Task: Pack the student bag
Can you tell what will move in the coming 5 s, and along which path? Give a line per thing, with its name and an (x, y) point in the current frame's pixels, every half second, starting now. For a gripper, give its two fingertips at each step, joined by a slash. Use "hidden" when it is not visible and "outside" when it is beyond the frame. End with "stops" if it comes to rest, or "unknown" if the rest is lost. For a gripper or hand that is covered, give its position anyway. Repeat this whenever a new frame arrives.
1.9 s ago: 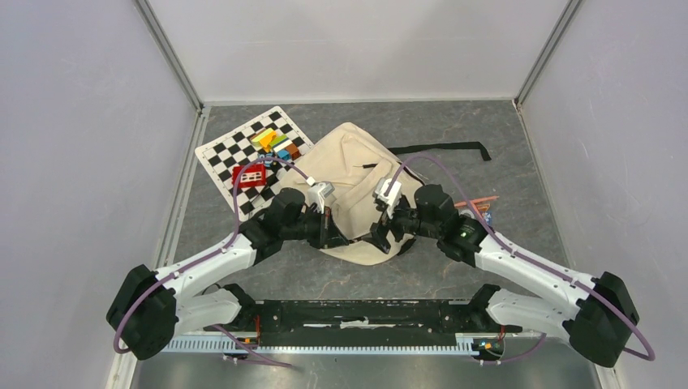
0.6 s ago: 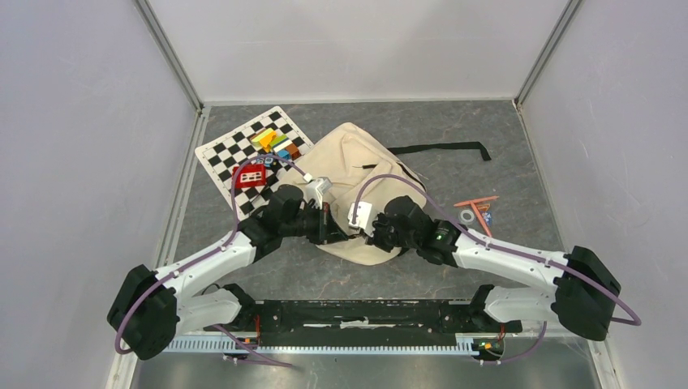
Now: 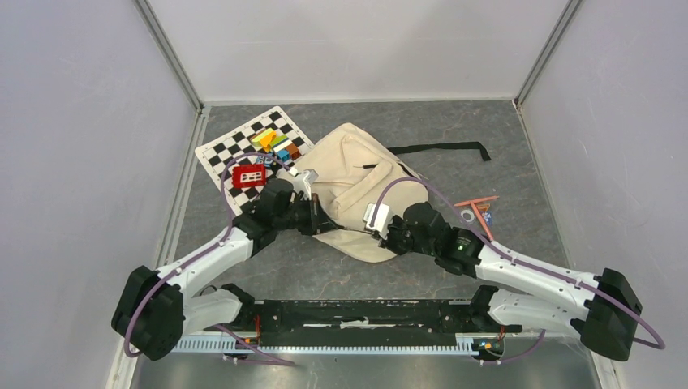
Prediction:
beige backpack: (355, 192) (356, 192) (351, 195) (352, 197) (355, 199) (357, 201) (360, 217) (352, 226) (348, 227) (347, 227) (359, 233)
robot's left gripper: (336, 225)/(336, 225) (326, 223)/(326, 223) (313, 203)/(335, 203) (324, 189)/(347, 191) (337, 191)/(358, 197) (355, 204)/(355, 204) (372, 236)/(372, 236) (372, 244)/(391, 252) (300, 189)/(328, 193) (303, 199)/(324, 203) (327, 225)/(327, 225)
robot's right gripper: (372, 234)/(372, 234) (376, 233)/(376, 233) (382, 230)/(403, 205) (415, 204)/(446, 199) (403, 218)/(427, 221) (412, 214)/(412, 214) (406, 199)/(406, 199) (376, 174)/(385, 170) (391, 188)/(419, 179) (401, 222)/(422, 216) (411, 203)/(411, 203)

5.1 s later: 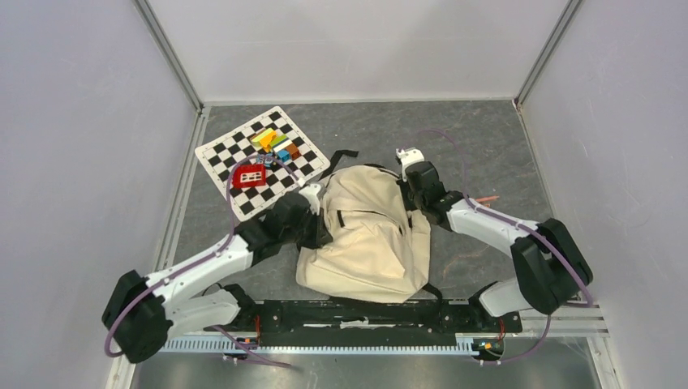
robot's left gripper: (332, 239)/(332, 239) (329, 239)/(351, 242) (324, 208)/(339, 207) (323, 212)/(332, 211) (327, 215)/(328, 215) (328, 214)/(328, 214) (326, 213)/(326, 213) (324, 211)/(324, 211) (320, 211)/(320, 211) (319, 211)/(319, 211) (314, 196)/(333, 200)
robot's right gripper: (406, 195)/(406, 195) (380, 184)/(398, 176) (382, 178)/(404, 170) (355, 208)/(375, 195) (330, 223)/(347, 209) (336, 225)/(343, 218) (342, 221)/(343, 221) (358, 216)/(358, 216) (393, 213)/(393, 213) (396, 226)/(396, 226) (387, 225)/(413, 212)

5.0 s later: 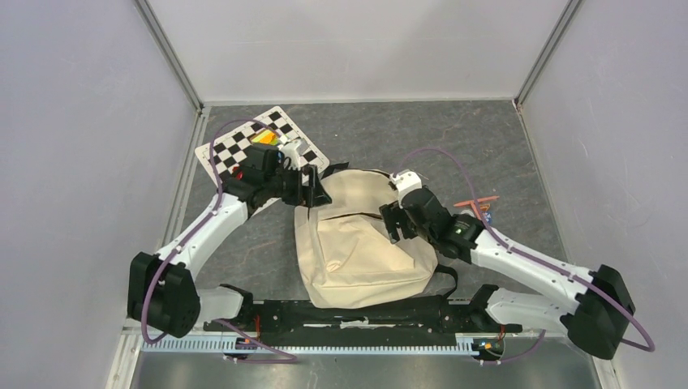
beige backpack: (365, 242) (365, 242) (365, 242) (363, 242) (355, 247) (355, 247) (355, 247) (354, 247) (355, 247) (352, 244) (350, 242)
robot's left gripper: (312, 197)/(331, 201) (331, 205)/(350, 217) (336, 209)/(341, 212) (338, 215)/(338, 215) (332, 233)/(332, 233) (334, 232)/(334, 232) (333, 232)/(333, 232) (336, 239)/(336, 239) (351, 255)/(351, 255) (335, 246)/(342, 245) (326, 240)/(345, 237)
robot's right gripper: (387, 226)/(412, 213) (394, 243)/(418, 233) (403, 254)/(406, 253) (411, 246)/(411, 246) (410, 240)/(436, 233) (410, 261)/(431, 262) (416, 266)/(420, 267) (417, 241)/(417, 241) (383, 185)/(383, 185) (366, 173)/(374, 169) (368, 182)/(379, 175)

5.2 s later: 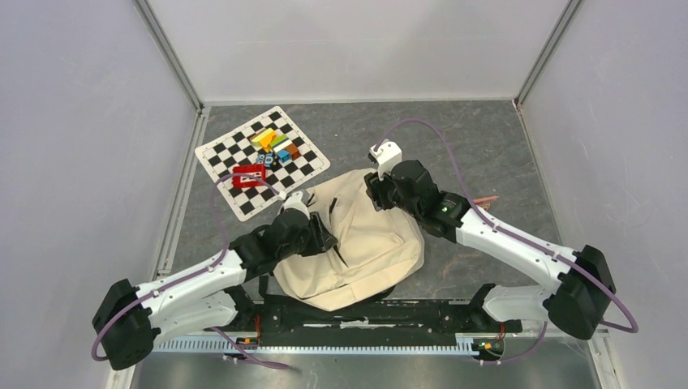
robot's left gripper: (325, 241)/(335, 239) (325, 244)/(325, 244) (327, 245)/(327, 245) (326, 245)/(326, 245) (329, 244)/(329, 244) (326, 232)/(343, 231) (330, 228)/(341, 227) (329, 229)/(329, 229) (329, 227)/(329, 227) (317, 220)/(336, 222) (293, 192)/(318, 193)
robot's right gripper: (367, 190)/(381, 182) (348, 220)/(365, 206) (335, 248)/(356, 227) (336, 244)/(355, 227) (360, 219)/(360, 219) (378, 213)/(378, 213) (378, 213)/(378, 213) (390, 211)/(390, 211) (376, 216)/(403, 205) (384, 198)/(416, 186) (456, 207)/(483, 208)

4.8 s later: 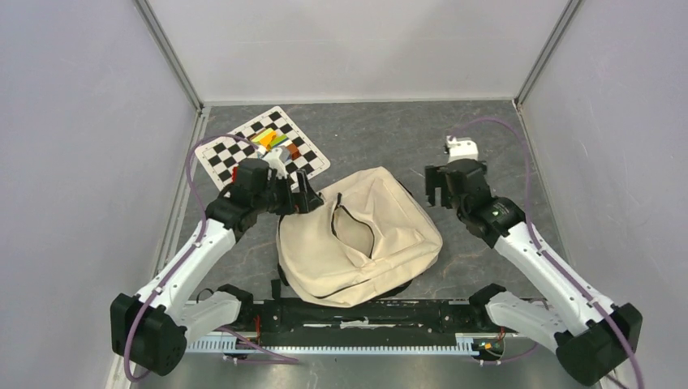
beige backpack: (357, 239) (357, 239) (357, 239) (357, 239) (357, 239) (357, 239) (357, 239) (358, 240) (347, 240) (319, 239) (303, 239)
small clear tape roll: hidden hidden hidden (467, 218) hidden (421, 210) (421, 210) (421, 210) (420, 209) (415, 207) (413, 206)
robot's left gripper: (298, 203)/(323, 202) (288, 193)/(314, 195) (286, 196)/(312, 197) (286, 196)/(312, 197) (286, 196)/(312, 198) (286, 197)/(312, 199) (295, 201)/(319, 203) (322, 227)/(342, 224) (321, 223)/(321, 223) (284, 217)/(284, 217) (284, 216)/(284, 216)
robot's right gripper: (432, 189)/(465, 186) (454, 213)/(469, 212) (457, 216)/(467, 216) (457, 215)/(465, 215) (460, 213)/(460, 213) (455, 203)/(455, 203) (429, 210)/(446, 208) (426, 208)/(450, 206) (424, 207)/(450, 205) (411, 209)/(436, 205) (415, 200)/(428, 197)

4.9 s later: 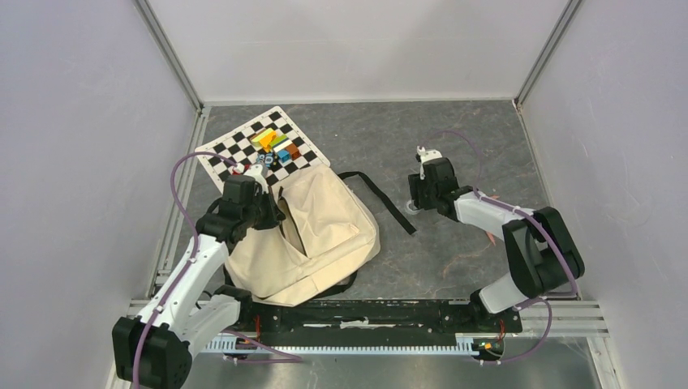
beige backpack: (303, 239) (303, 239) (307, 238) (329, 237) (339, 237) stops
small clear tape roll: (413, 206) (413, 206) (415, 205) (427, 198) (394, 198) (350, 203) (338, 208) (326, 212) (323, 218) (320, 222) hidden
robot's left gripper: (284, 216)/(284, 216) (284, 216)/(284, 216) (290, 215)/(290, 215) (330, 219)/(330, 219) (321, 219)/(321, 219) (300, 221)/(320, 218) (317, 218)/(332, 219) (326, 218)/(331, 218) (327, 217)/(327, 217) (319, 228)/(319, 228) (322, 228)/(322, 228)
robot's right gripper: (414, 200)/(431, 197) (416, 203)/(424, 202) (419, 204)/(422, 203) (437, 194)/(439, 194) (405, 183)/(407, 182) (349, 205)/(351, 203) (337, 204)/(339, 203) (332, 207)/(334, 206) (330, 211)/(341, 201) (337, 213)/(357, 197) (342, 211)/(363, 195)

